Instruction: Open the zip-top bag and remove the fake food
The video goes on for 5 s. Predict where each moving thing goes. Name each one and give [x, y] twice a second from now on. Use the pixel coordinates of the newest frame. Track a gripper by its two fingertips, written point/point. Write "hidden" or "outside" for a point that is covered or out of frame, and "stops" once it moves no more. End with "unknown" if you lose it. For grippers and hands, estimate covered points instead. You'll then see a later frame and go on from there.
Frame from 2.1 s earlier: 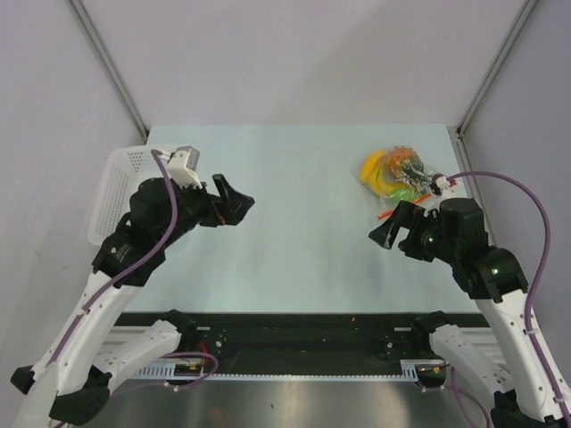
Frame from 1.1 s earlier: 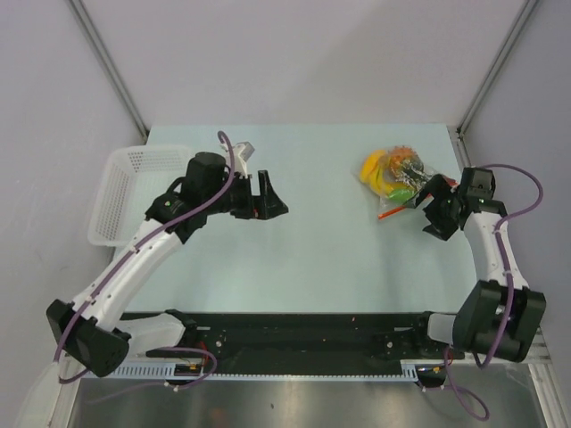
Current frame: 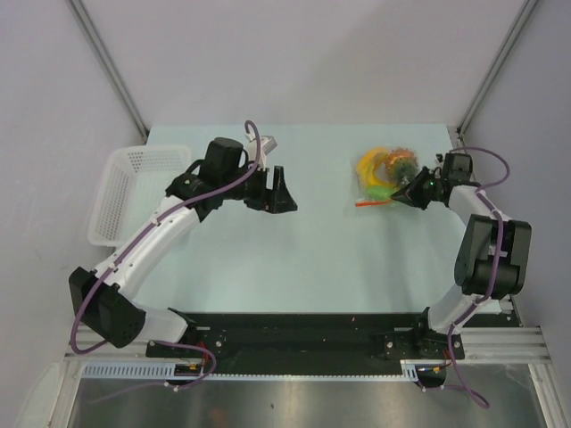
clear zip-top bag with orange zipper and fake fruit: [389, 177] [357, 194] [350, 199] [349, 200] [348, 201] [346, 207] [344, 210] [344, 212] [342, 208] stops
green fake pepper: [385, 192] [346, 200] hidden hidden hidden hidden hidden [344, 225] hidden hidden hidden
robot's left gripper: [278, 202]/[297, 207] [305, 224]/[324, 236] [332, 226]/[349, 245] [354, 223]/[362, 236] [359, 226]/[359, 226] [346, 222]/[346, 222] [338, 217]/[338, 217] [338, 222]/[338, 222] [344, 214]/[354, 234] [359, 220]/[363, 228] [360, 220]/[360, 220]
robot's right gripper: [393, 197]/[393, 197] [346, 224]/[346, 224] [377, 217]/[396, 240] [400, 240]/[424, 265] [398, 231]/[420, 256] [385, 222]/[399, 246] [378, 217]/[381, 225] [370, 222]/[370, 222] [364, 215]/[364, 215] [362, 208]/[362, 208] [364, 207]/[364, 207]

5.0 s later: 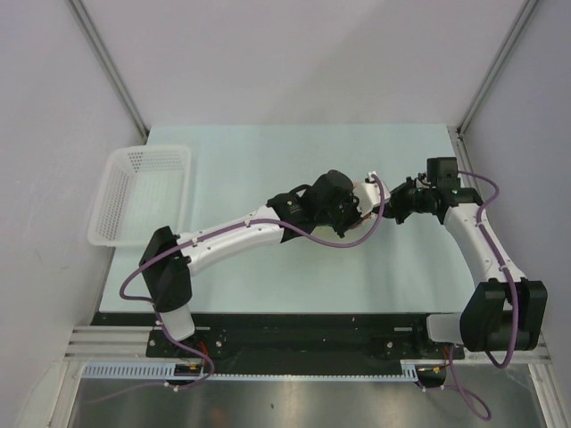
robot's left gripper: [360, 220]/[360, 220] [357, 213]/[361, 222] [358, 215]/[358, 215] [351, 208]/[351, 208] [350, 207]/[350, 207] [350, 211]/[350, 211] [346, 213]/[346, 213] [346, 214]/[346, 214] [351, 215]/[355, 223] [358, 212]/[358, 212] [352, 201]/[352, 201]
robot's right gripper: [364, 207]/[364, 207] [365, 206]/[365, 206] [365, 206]/[366, 208] [369, 201]/[379, 226] [361, 196]/[366, 220] [354, 202]/[357, 219] [358, 208]/[358, 215] [355, 212]/[355, 212] [357, 208]/[357, 208] [361, 200]/[362, 207] [371, 181]/[384, 203]

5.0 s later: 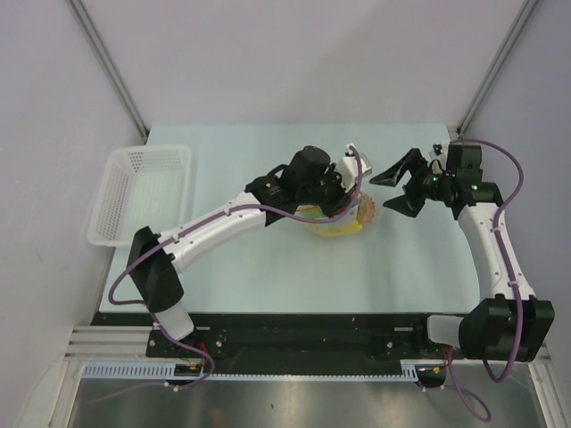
clear zip-top bag with orange zipper and fake fruit: [335, 210] [328, 208] stops
green fake pepper: [315, 211] [309, 205] [306, 204] stops
robot's left gripper: [351, 201]/[351, 201] [337, 192]/[337, 192] [333, 188]/[333, 188] [335, 190]/[335, 190] [330, 184]/[335, 191] [329, 175]/[336, 182] [334, 178]/[338, 183] [339, 181]/[339, 181] [339, 185]/[339, 185] [335, 186]/[335, 186] [313, 195]/[313, 195]
robot's right gripper: [371, 181]/[384, 203] [349, 197]/[367, 191] [336, 197]/[348, 187] [332, 196]/[341, 186] [333, 193]/[333, 193] [333, 194]/[333, 194] [333, 194]/[333, 194] [332, 196]/[333, 195] [332, 196]/[332, 195] [336, 192]/[336, 192] [341, 187]/[341, 187]

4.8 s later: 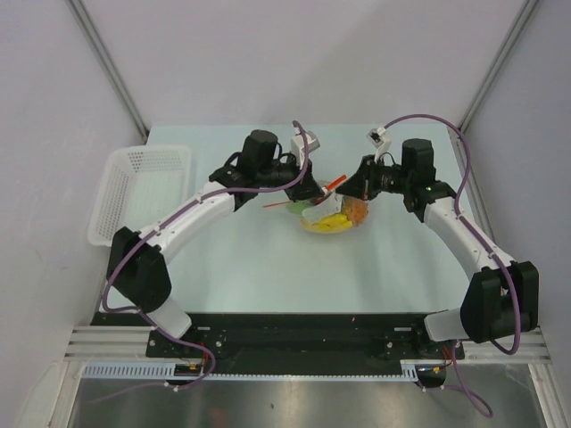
clear zip-top bag with orange zipper and fake fruit: [327, 207] [327, 207] [329, 208] [333, 211] [336, 212] [336, 214] [343, 211] [348, 210] [345, 211] [346, 216] [346, 219]
green fake pepper: [303, 206] [306, 210] [312, 214] [327, 218] [337, 221] [338, 224] [341, 221] [341, 220] [337, 222] [339, 223] [344, 220]
robot's left gripper: [322, 193]/[323, 193] [294, 207]/[294, 207] [279, 221]/[279, 221] [299, 221]/[299, 221] [321, 222]/[321, 222] [326, 228]/[326, 228] [320, 204]/[327, 210] [338, 185]/[343, 187] [342, 193]/[349, 197] [336, 209]/[350, 219] [343, 218]/[348, 221]
robot's right gripper: [338, 189]/[338, 189] [349, 185]/[349, 185] [355, 183]/[355, 183] [351, 174]/[370, 185] [367, 199]/[380, 215] [356, 206]/[361, 211] [367, 192]/[367, 192] [357, 203]/[357, 203] [350, 203]/[350, 203] [354, 206]/[354, 206] [356, 210]/[356, 210]

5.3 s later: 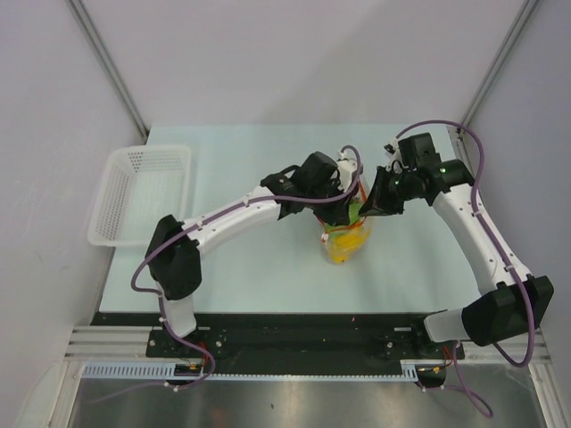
green fake pepper: [347, 218] [348, 215] [348, 227] [348, 231] [350, 223] [346, 201] [308, 179] [225, 177] [171, 187] [175, 193] [183, 196]
robot's left gripper: [341, 217]/[347, 221] [347, 214]/[354, 217] [343, 222]/[358, 230] [339, 228]/[352, 237] [344, 223]/[349, 227] [343, 209]/[350, 212] [319, 178]/[326, 181] [193, 171]/[201, 168] [162, 189]/[170, 186] [170, 196]/[179, 194] [177, 164]/[193, 159]
robot's right gripper: [361, 213]/[361, 213] [364, 219]/[364, 219] [364, 222]/[364, 222] [363, 223]/[363, 223] [363, 222]/[363, 222] [366, 221]/[366, 221] [368, 221]/[368, 221] [369, 221]/[369, 221] [367, 212]/[367, 212] stops

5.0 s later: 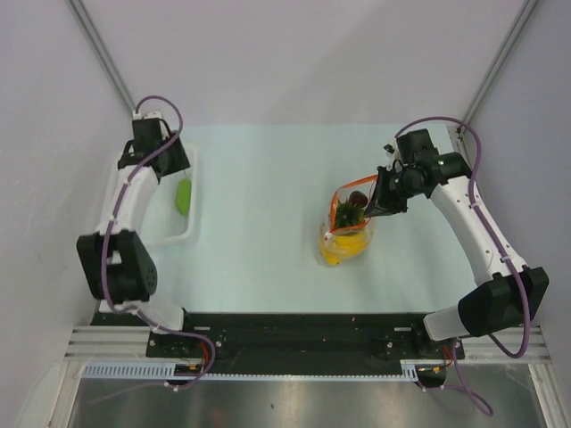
clear zip-top bag with orange zipper and fake fruit: [347, 221] [345, 220] [347, 227] [353, 234] [355, 236] [357, 239] [356, 240] [353, 240] [352, 237] stops
robot's left gripper: [169, 170]/[187, 164] [321, 185]/[325, 186] [352, 190]/[355, 191] [354, 203]/[358, 205] [353, 200]/[363, 202] [359, 210]/[377, 214] [382, 220]/[388, 221] [372, 215]/[372, 215] [358, 213]/[367, 216] [356, 222]/[373, 227] [362, 220]/[371, 222]
robot's right gripper: [366, 215]/[366, 215] [362, 210]/[362, 210] [359, 211]/[359, 211] [362, 222]/[362, 222] [362, 224]/[362, 224] [362, 224]/[362, 224] [365, 226]/[365, 226] [365, 225]/[365, 225] [359, 216]/[359, 216] stops

